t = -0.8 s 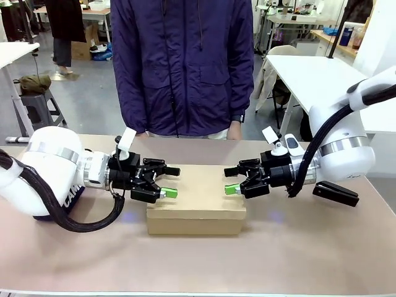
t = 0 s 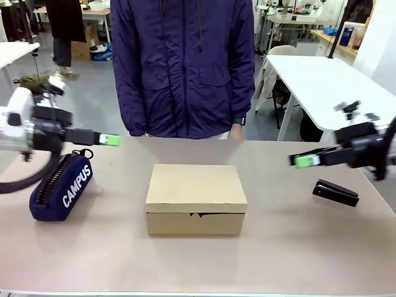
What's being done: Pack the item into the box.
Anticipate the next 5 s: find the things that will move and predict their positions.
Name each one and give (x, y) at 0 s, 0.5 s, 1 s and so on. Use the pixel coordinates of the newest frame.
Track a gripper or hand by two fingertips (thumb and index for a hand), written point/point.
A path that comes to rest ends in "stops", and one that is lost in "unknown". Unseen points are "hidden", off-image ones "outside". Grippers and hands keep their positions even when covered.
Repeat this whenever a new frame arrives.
brown cardboard box: (196, 199) (196, 199) (196, 199) (196, 199) (196, 199) (197, 192) (200, 181) (203, 180) (203, 180) (201, 181) (199, 181)
hand on the left: (149, 152)/(144, 161) (155, 150)/(149, 159) (160, 149)/(155, 158) (160, 144)/(156, 155) (152, 134)/(150, 151) (176, 128)/(172, 148) (189, 133)/(187, 150) (161, 154)/(164, 168) (155, 158)/(158, 170) (164, 151)/(163, 162) (171, 146)/(167, 156)
hand on the right: (228, 146)/(232, 155) (231, 146)/(235, 155) (234, 146)/(237, 155) (243, 143)/(244, 154) (263, 138)/(256, 152) (250, 173)/(247, 184) (234, 186)/(233, 197) (249, 151)/(242, 173) (247, 141)/(241, 163) (235, 147)/(233, 164) (225, 152)/(227, 164)
robot's left gripper: (116, 142)/(114, 141) (35, 152)/(32, 159) (23, 146)/(24, 156) stops
robot's right gripper: (295, 161)/(302, 161) (379, 177)/(385, 163) (385, 181)/(390, 164) stops

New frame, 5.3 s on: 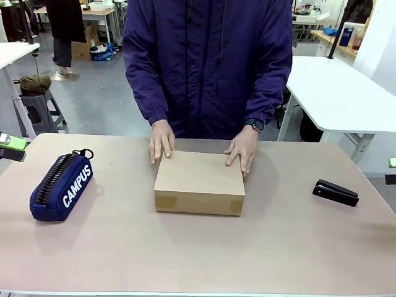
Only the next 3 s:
hand on the left: (173, 149)/(168, 157) (174, 143)/(167, 146) (164, 140)/(158, 146) (155, 145)/(150, 154) (150, 150)/(145, 159) (153, 150)/(148, 159) (161, 149)/(156, 159)
hand on the right: (225, 152)/(228, 165) (222, 145)/(228, 156) (227, 141)/(232, 150) (230, 143)/(234, 152) (230, 146)/(233, 155) (231, 147)/(235, 156) (233, 147)/(237, 156)

